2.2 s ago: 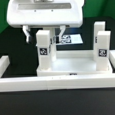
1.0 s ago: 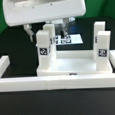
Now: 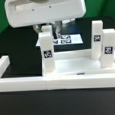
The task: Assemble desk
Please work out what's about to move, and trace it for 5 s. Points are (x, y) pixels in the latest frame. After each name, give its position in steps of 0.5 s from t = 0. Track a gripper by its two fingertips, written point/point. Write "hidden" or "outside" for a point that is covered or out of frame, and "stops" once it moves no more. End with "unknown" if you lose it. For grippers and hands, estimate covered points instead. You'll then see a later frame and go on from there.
white desk leg: (47, 52) (45, 53) (45, 53) (45, 53) (45, 53) (45, 53) (46, 52) (48, 52) (52, 52) (53, 52) (53, 52)
white desk top with attached legs: (77, 61) (77, 61) (77, 61) (77, 61) (77, 61) (77, 61) (80, 62) stops
gripper: (46, 39)/(55, 38) (52, 41)/(52, 41) (42, 37)/(48, 36) (33, 34)/(56, 30) (30, 41)/(56, 36) (35, 42)/(51, 40) (39, 41)/(49, 41) (43, 40)/(49, 42) (50, 39)/(54, 42) (44, 39)/(61, 41) (40, 40)/(63, 39)

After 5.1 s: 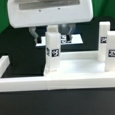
white desk leg: (53, 52) (53, 52) (53, 52) (51, 53) (50, 53) (50, 54) (51, 54) stops
gripper: (41, 42)/(66, 40) (40, 44)/(64, 40) (46, 43)/(57, 41) (47, 43)/(56, 43) (48, 43)/(54, 45) (55, 43)/(54, 46) (54, 42)/(62, 46) (49, 43)/(67, 45) (42, 45)/(66, 43) (48, 44)/(58, 44) (52, 44)/(57, 46)

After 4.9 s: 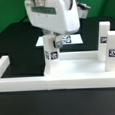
gripper: (51, 44)/(57, 46) (55, 44)/(55, 47) (44, 44)/(58, 47) (40, 45)/(62, 44) (45, 45)/(59, 43) (47, 44)/(55, 45) (52, 43)/(53, 46) (54, 42)/(52, 46) (54, 42)/(50, 46) (55, 41)/(50, 47) (60, 21)/(53, 26)

